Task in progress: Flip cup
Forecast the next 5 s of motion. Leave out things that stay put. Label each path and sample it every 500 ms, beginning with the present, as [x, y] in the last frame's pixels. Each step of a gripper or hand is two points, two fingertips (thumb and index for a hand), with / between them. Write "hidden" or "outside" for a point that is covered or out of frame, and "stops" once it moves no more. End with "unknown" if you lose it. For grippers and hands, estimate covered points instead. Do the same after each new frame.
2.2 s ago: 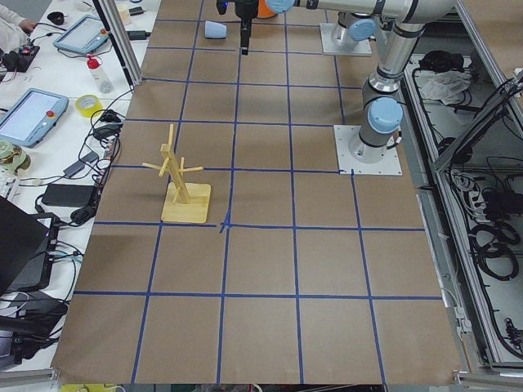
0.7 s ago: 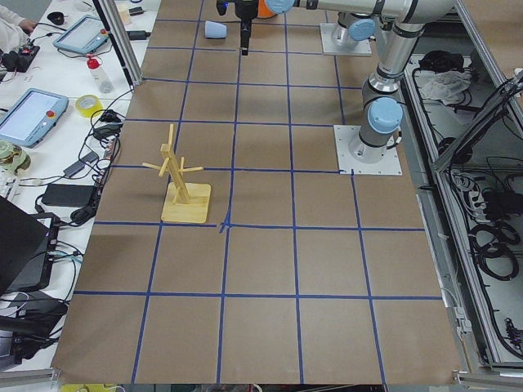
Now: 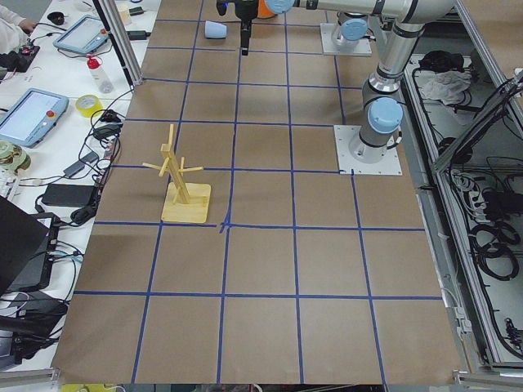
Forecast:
light blue cup: [216, 30] [216, 30] [216, 30] [216, 30] [215, 29] [214, 27] [214, 29] [216, 45] [218, 61] [223, 72] [229, 82]
robot's right gripper: outside [226, 1]/outside [221, 20]/[223, 11] [217, 31]/[220, 21] [216, 35]/[218, 26] [215, 35]/[217, 27] [213, 34]/[213, 26] [220, 54]/[215, 45] [229, 69]/[218, 61] [235, 83]/[220, 78] [239, 85]/[224, 82]

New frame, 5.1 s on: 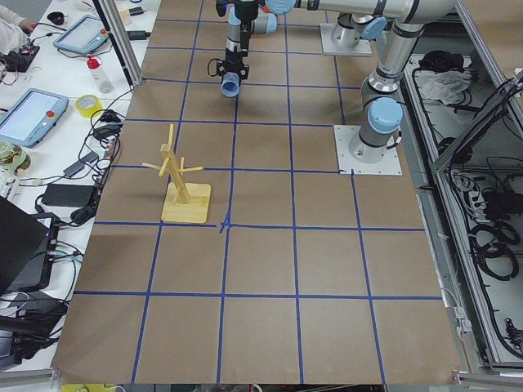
robot's left gripper: [245, 57]/[246, 42] [246, 58]/[248, 43] [247, 58]/[248, 43] [247, 61]/[248, 45] [245, 65]/[246, 48] [238, 73]/[239, 54] [230, 81]/[232, 61] [229, 85]/[231, 65] [230, 92]/[232, 72] stops
robot's right gripper: [239, 85]/[224, 83] [239, 87]/[224, 85] [240, 84]/[222, 81] [242, 61]/[223, 56] [250, 17]/[231, 9] outside outside outside stops

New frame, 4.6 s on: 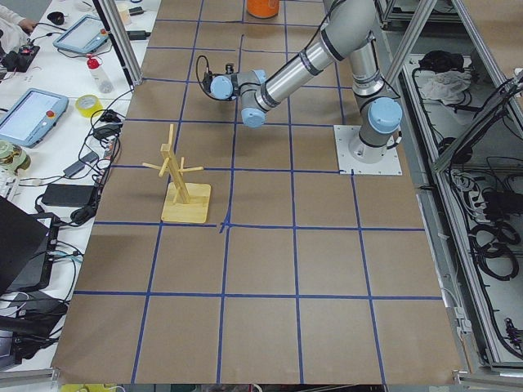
light blue cup: hidden hidden hidden hidden hidden hidden [213, 97] [205, 115] [200, 126] [199, 133] [199, 135]
human hand: [35, 25]/[34, 31] [35, 25]/[34, 31] [35, 24]/[35, 28] [36, 19]/[39, 20] [37, 15]/[43, 11] [45, 16]/[52, 10] [49, 17]/[59, 11] [49, 17]/[60, 11] [48, 17]/[58, 11] [47, 16]/[54, 11] [47, 16]/[54, 11]
robot's left gripper: [231, 91]/[232, 71] [232, 90]/[233, 71] [233, 80]/[233, 69] [233, 72]/[232, 70] [225, 59]/[225, 58] [220, 69]/[219, 68] [217, 91]/[217, 90] [211, 111]/[212, 110] [208, 122]/[209, 122] [208, 128]/[209, 128] [209, 133]/[210, 132]

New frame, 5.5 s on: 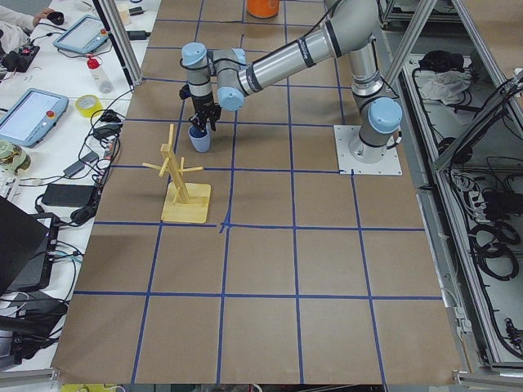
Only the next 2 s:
robot's left gripper: [208, 135]/[213, 132] [201, 128]/[216, 118] [209, 107]/[223, 95] [231, 76]/[240, 63] [248, 56]/[251, 42]

